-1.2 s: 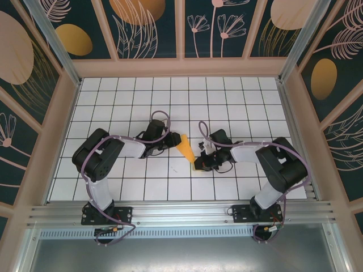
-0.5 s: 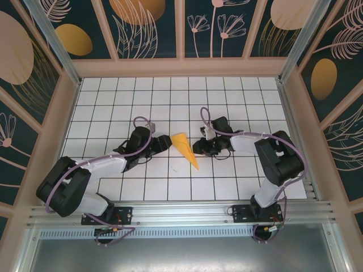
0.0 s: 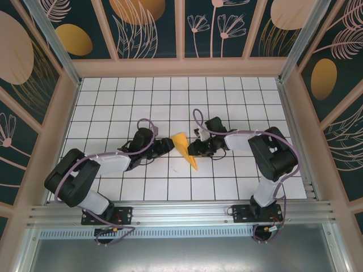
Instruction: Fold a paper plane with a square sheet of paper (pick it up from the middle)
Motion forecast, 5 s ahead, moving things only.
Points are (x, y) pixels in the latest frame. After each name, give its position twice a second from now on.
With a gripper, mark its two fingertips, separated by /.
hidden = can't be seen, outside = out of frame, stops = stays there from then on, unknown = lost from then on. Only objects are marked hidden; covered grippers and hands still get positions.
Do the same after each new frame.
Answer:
orange paper plane: (183, 148) (181, 150) (185, 144) (186, 143) (185, 144) (185, 143) (191, 135) stops
robot's left gripper: (166, 149)/(173, 145) (169, 148)/(176, 143) (161, 140)/(168, 136) (162, 141)/(168, 137) (162, 142)/(168, 137) (160, 142)/(167, 137) (159, 142)/(166, 137) (159, 142)/(166, 137) (158, 142)/(166, 138) (150, 136)/(160, 131) (115, 132)/(134, 125)
robot's right gripper: (188, 154)/(192, 154) (182, 154)/(184, 153) (189, 144)/(189, 144) (185, 144)/(190, 143) (183, 147)/(189, 146) (182, 147)/(188, 145) (190, 137)/(194, 136) (188, 136)/(194, 134) (186, 125)/(194, 124) (219, 99)/(232, 100) (257, 123)/(276, 132)

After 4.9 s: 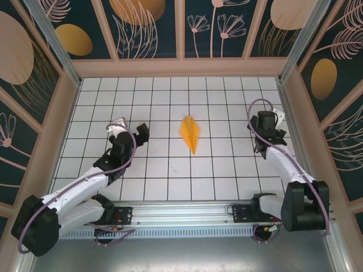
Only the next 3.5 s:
robot's left gripper: (123, 131)/(142, 125) (91, 138)/(112, 129) (92, 136)/(112, 128) (95, 133)/(116, 127) (97, 124)/(117, 121) (92, 126)/(112, 121) (96, 125)/(117, 122) (92, 125)/(112, 120)
robot's right gripper: (257, 120)/(276, 130) (248, 125)/(267, 130) (242, 119)/(261, 121) (244, 123)/(263, 125) stops

